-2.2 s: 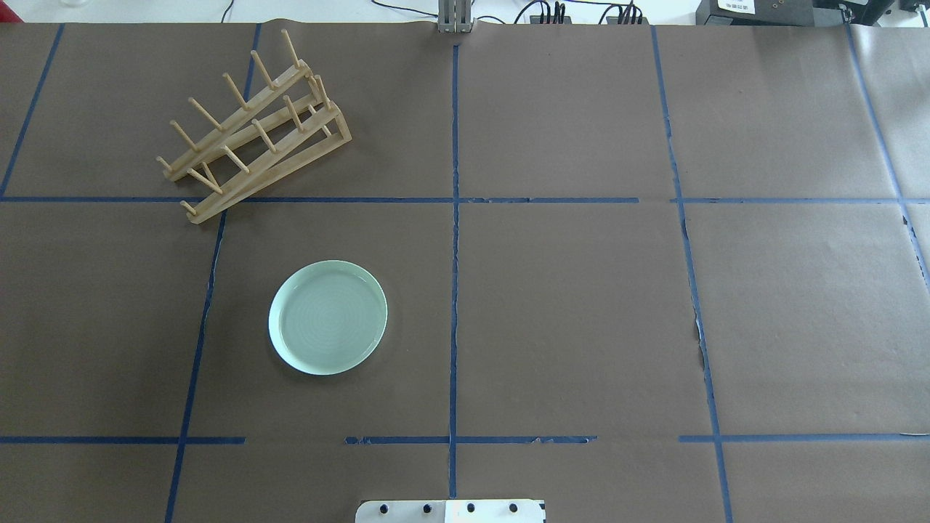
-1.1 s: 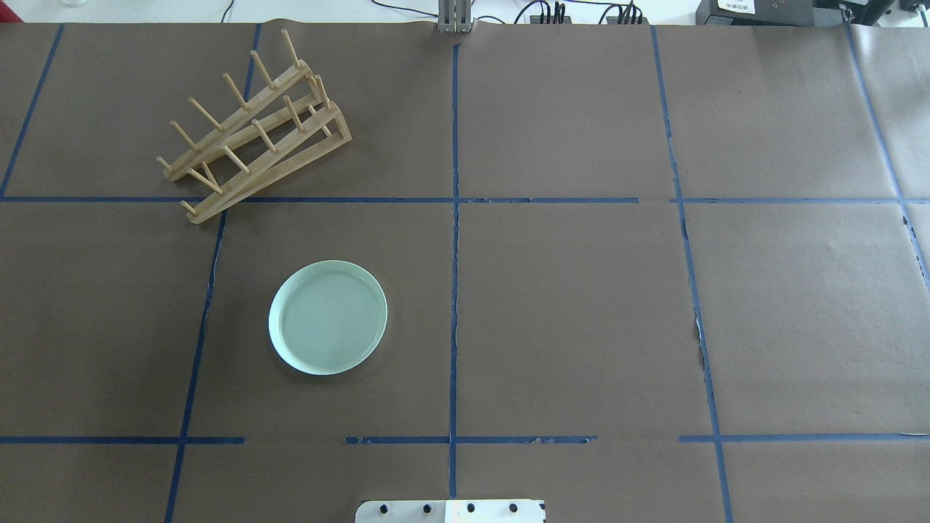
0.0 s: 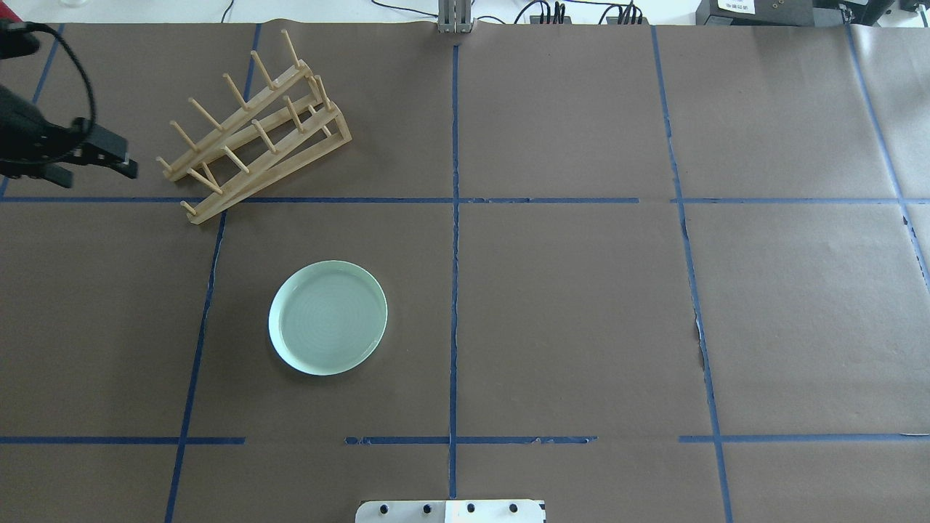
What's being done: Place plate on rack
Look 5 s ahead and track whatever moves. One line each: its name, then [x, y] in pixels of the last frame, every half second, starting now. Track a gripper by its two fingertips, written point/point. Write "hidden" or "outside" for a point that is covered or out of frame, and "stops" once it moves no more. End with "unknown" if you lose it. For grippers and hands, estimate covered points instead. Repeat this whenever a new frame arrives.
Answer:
pale green plate: [328, 317] [328, 317] [328, 317] [328, 317] [328, 317] [332, 312] [336, 307] [348, 287] [373, 215] [336, 123] [298, 32]
robot's left gripper: [66, 179]/[127, 172] [237, 244]/[297, 226] [314, 275]/[370, 255] [344, 291]/[396, 272] [353, 301]/[400, 283] [364, 298]/[389, 289] [379, 293]/[380, 292] [397, 270]/[398, 269] [421, 161]/[422, 161] [364, 25]/[365, 24] outside

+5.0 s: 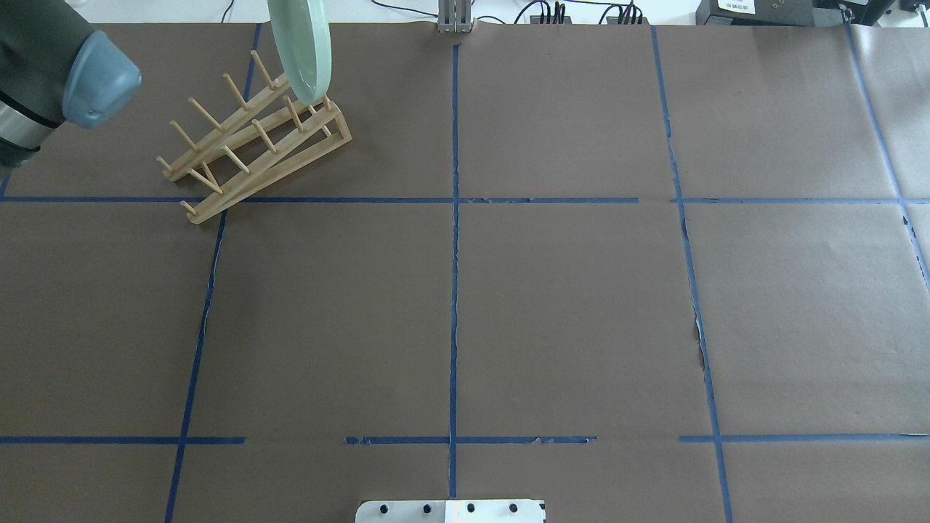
pale green plate: [298, 32] [280, 0] [266, 0] [263, 5] [269, 19] [274, 34] [280, 49] [284, 60] stops
robot's left gripper: outside outside outside outside outside outside [261, 1]/outside [267, 14]/[267, 12] [266, 19]/[266, 18] [263, 30]/[265, 4] [250, 70]/[268, 23]

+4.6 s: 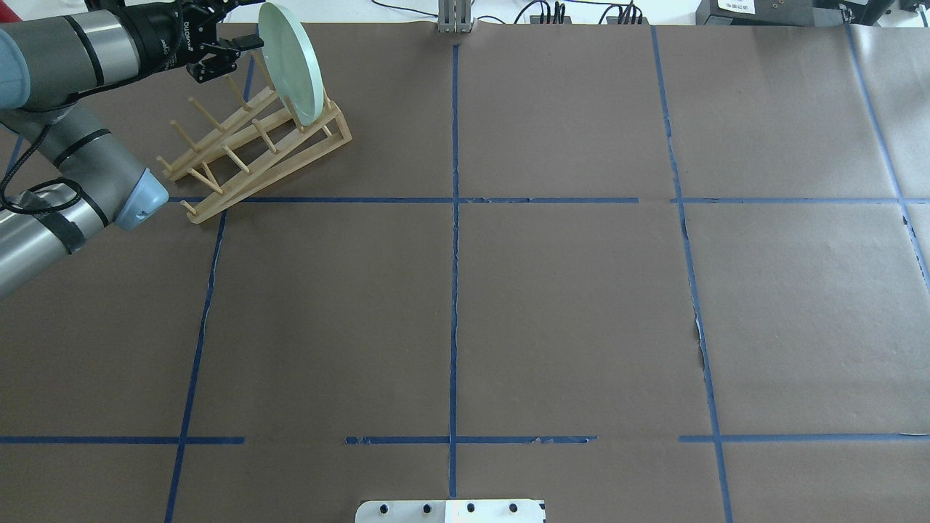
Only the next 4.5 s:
robot's left gripper: [262, 35]/outside [243, 82]/[267, 38] [173, 124]/[222, 104] [38, 123]/[100, 128] outside outside outside outside stops

